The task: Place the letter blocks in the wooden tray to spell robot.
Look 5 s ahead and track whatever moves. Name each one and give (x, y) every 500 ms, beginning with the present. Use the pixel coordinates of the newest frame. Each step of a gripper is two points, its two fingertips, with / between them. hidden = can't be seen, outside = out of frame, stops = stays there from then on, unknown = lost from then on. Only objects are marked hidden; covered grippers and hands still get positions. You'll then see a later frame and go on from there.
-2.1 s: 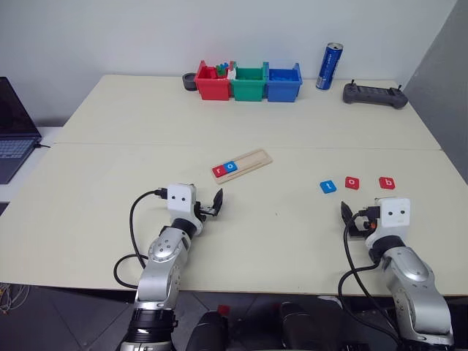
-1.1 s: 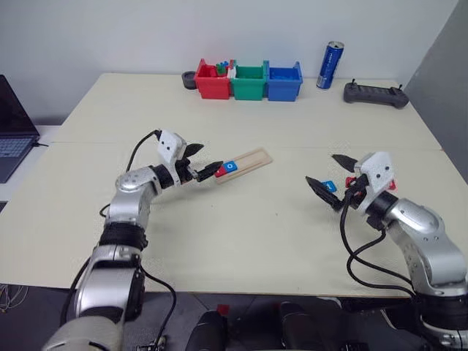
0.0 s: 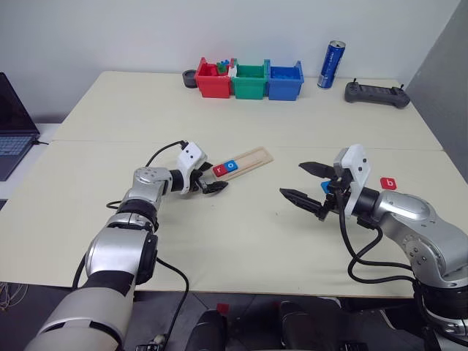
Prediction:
wooden tray: (242, 166) (249, 171) (257, 179) (282, 199) (290, 215) (293, 220) (290, 225) (293, 224) (298, 226) (295, 227) (295, 227)
red letter r block: (219, 171) (225, 175) (232, 182) (253, 195) (260, 209) (263, 215) (260, 220) (264, 218) (269, 220) (266, 221) (265, 221)
blue letter o block: (230, 167) (237, 172) (244, 179) (267, 195) (274, 210) (278, 216) (274, 221) (278, 219) (284, 221) (280, 223) (279, 223)
left gripper: (228, 184)/(213, 165) (233, 188)/(220, 169) (238, 195)/(227, 174) (256, 211)/(252, 186) (261, 225)/(260, 199) (265, 231)/(263, 205) (262, 237)/(259, 209) (265, 235)/(263, 208) (271, 237)/(268, 209) (265, 238)/(263, 208) (252, 235)/(252, 205)
right gripper: (279, 189)/(298, 165) (286, 190)/(305, 165) (294, 192)/(313, 167) (320, 224)/(335, 193) (325, 235)/(336, 200) (324, 234)/(335, 200) (320, 238)/(330, 205) (322, 242)/(331, 209) (322, 243)/(332, 210) (323, 242)/(334, 209) (324, 240)/(334, 208)

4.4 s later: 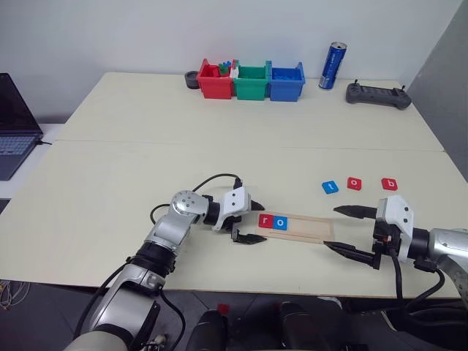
red letter b block: (387, 183) (387, 183) (387, 183) hidden (387, 183) (387, 183) (386, 183) (381, 186) (365, 209) (352, 229) (353, 229)
left gripper: (268, 239)/(265, 209) (255, 235)/(254, 205) (267, 226)/(263, 193) (285, 221)/(279, 185) (295, 220)/(291, 185) (297, 218)/(293, 183) (296, 217)/(292, 182) (294, 218)/(290, 182) (283, 230)/(280, 193) (273, 239)/(273, 202) (277, 235)/(276, 198)
right gripper: (323, 242)/(333, 209) (324, 240)/(334, 208) (330, 217)/(351, 196) (343, 192)/(375, 184) (368, 191)/(402, 189) (366, 183)/(400, 183) (369, 180)/(397, 182) (372, 186)/(389, 187) (355, 209)/(375, 210) (336, 227)/(368, 229) (352, 212)/(382, 198)

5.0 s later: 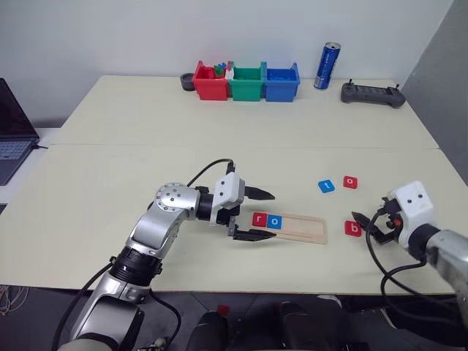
red letter b block: (353, 229) (354, 230) (354, 230) (354, 230) hidden (354, 230) (354, 230) (354, 229) (353, 229) (342, 222) (309, 216)
left gripper: (277, 235)/(276, 198) (277, 235)/(276, 199) (274, 235)/(273, 199) (271, 238)/(271, 201) (270, 240)/(270, 203) (271, 240)/(271, 203) (272, 239)/(272, 203) (271, 240)/(271, 203) (270, 242)/(271, 205) (266, 242)/(266, 204) (253, 243)/(252, 207)
right gripper: (352, 212)/(382, 198) (339, 249)/(345, 217) (325, 254)/(328, 235) (314, 256)/(315, 247) (311, 249)/(312, 243) (328, 244)/(329, 234) (350, 247)/(351, 222) (355, 245)/(357, 217) (352, 239)/(354, 219) (339, 230)/(341, 214) (306, 222)/(308, 208)

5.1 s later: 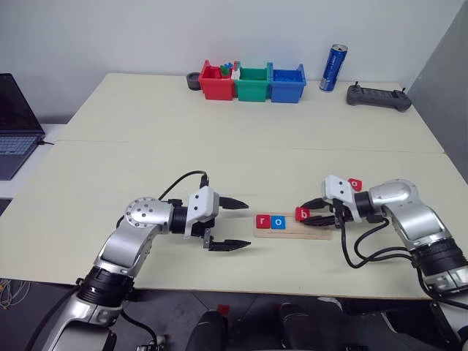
red letter b block: (303, 214) (296, 219) (295, 222) stops
red letter o block: (352, 183) (352, 183) (352, 183) (352, 183) (352, 183) (352, 183) (352, 183) (356, 184) (364, 197) (359, 210) (354, 224)
left gripper: (251, 243)/(249, 207) (253, 240)/(250, 204) (254, 238)/(252, 202) (255, 238)/(253, 202) (260, 232)/(257, 196) (262, 234)/(260, 198) stops
right gripper: (299, 221)/(301, 206) (293, 226)/(295, 211) (293, 230)/(293, 214) (301, 228)/(299, 199) (335, 184)/(358, 167) (345, 177)/(376, 173) (339, 181)/(365, 180) (347, 185)/(364, 184) (356, 194)/(374, 194) (351, 191)/(378, 190) (347, 188)/(382, 186)

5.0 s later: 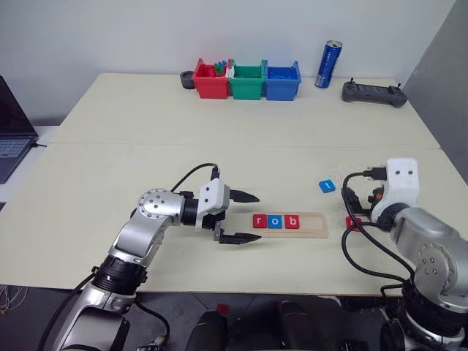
red letter o block: (354, 224) (354, 224) (354, 224) (354, 224) (339, 222) (319, 220) (311, 216) (310, 220) stops
right gripper: (347, 188)/(382, 186) (338, 230)/(348, 200) (346, 241)/(352, 211) (347, 235)/(354, 214) (337, 230)/(341, 216) (318, 228)/(319, 213) (310, 224)/(311, 209) (309, 230)/(310, 210) (308, 235)/(306, 205) (317, 224)/(317, 216) (307, 232)/(308, 229)

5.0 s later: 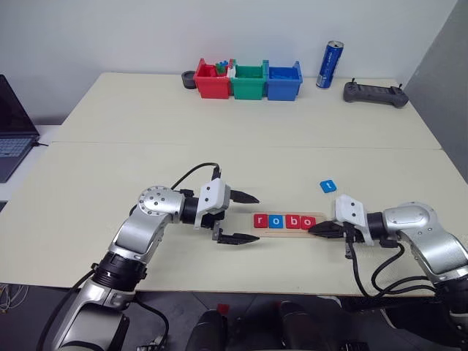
red letter b block: (292, 222) (292, 220) (292, 220) (292, 220) (290, 220) (286, 221) stops
red letter o block: (308, 222) (306, 217) (306, 217) (306, 217) (303, 218) (299, 219) (299, 219) (297, 223) stops
right gripper: (307, 232)/(308, 229) (309, 222)/(309, 219) (312, 215)/(312, 212) (313, 214)/(314, 211) (309, 218)/(309, 216) (308, 216)/(308, 213) (309, 202)/(309, 200) (308, 210)/(309, 208) (316, 187)/(320, 184) (316, 186)/(331, 178) (314, 187)/(337, 175)

